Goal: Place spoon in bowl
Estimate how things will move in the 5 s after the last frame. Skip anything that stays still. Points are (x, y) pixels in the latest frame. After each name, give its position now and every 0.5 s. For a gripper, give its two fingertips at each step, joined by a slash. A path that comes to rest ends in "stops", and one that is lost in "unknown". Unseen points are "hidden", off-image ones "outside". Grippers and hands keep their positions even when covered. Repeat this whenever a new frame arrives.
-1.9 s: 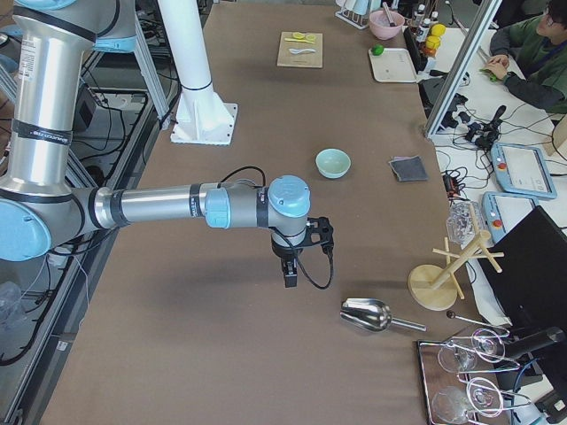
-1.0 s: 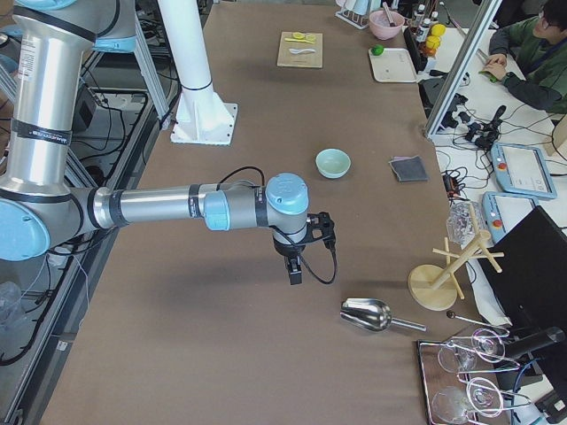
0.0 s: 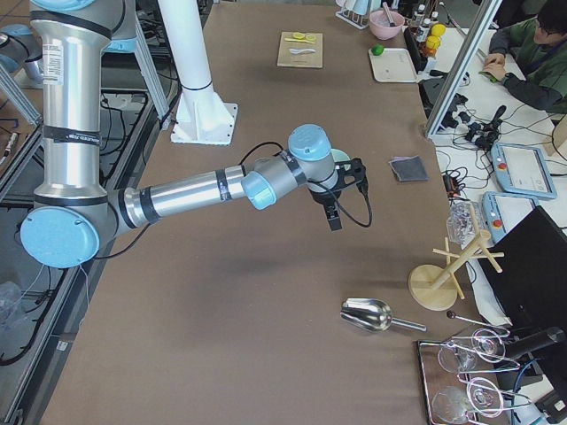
light green bowl: (333, 163) (333, 163) (333, 162) (332, 155) (330, 148) (323, 131) (314, 115) (311, 116) (310, 116) hidden hidden
robot's left gripper: outside outside/(326, 1) outside/(327, 6) outside/(327, 6) outside/(326, 7) outside/(326, 7) outside/(326, 7) (331, 3)/(326, 11) (320, 25)/(321, 31) (310, 39)/(313, 46) (304, 49)/(306, 54)
robot's right gripper: (332, 199)/(338, 225) (341, 167)/(341, 188) (335, 160)/(331, 178) (326, 166)/(322, 181) (324, 166)/(323, 169) (321, 137)/(320, 138) (307, 122)/(306, 123) (317, 114)/(312, 124) (337, 124)/(335, 141) (348, 152)/(350, 172) (349, 166)/(352, 188)

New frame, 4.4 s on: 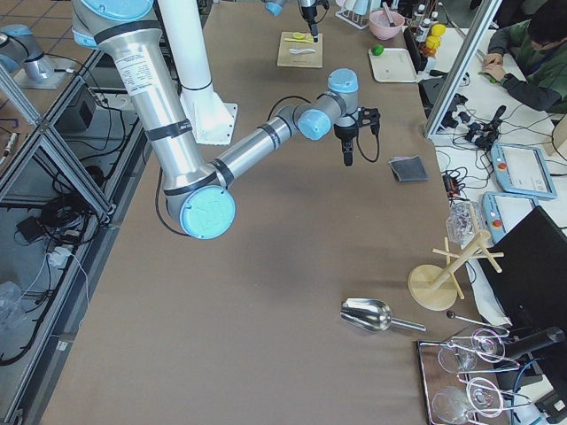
white spoon: (301, 51) (302, 52) (304, 53) (305, 53) (308, 74) (311, 94) (315, 110) stops
robot's left gripper: (313, 36)/(315, 43) (305, 47)/(307, 53) (303, 51)/(304, 54) (309, 55)/(309, 56) (321, 76)/(322, 77) (317, 103)/(318, 104) (315, 108)/(319, 111) (319, 77)/(323, 84) (323, 38)/(321, 47) outside/(316, 4) outside
robot's right gripper: (347, 144)/(348, 164) (349, 165)/(352, 186) (349, 166)/(352, 188) (349, 167)/(352, 189) (345, 179)/(348, 201) (340, 196)/(344, 219) (337, 202)/(340, 225) (327, 222)/(332, 247) (311, 249)/(318, 280) (300, 264)/(307, 296) (297, 269)/(303, 301)

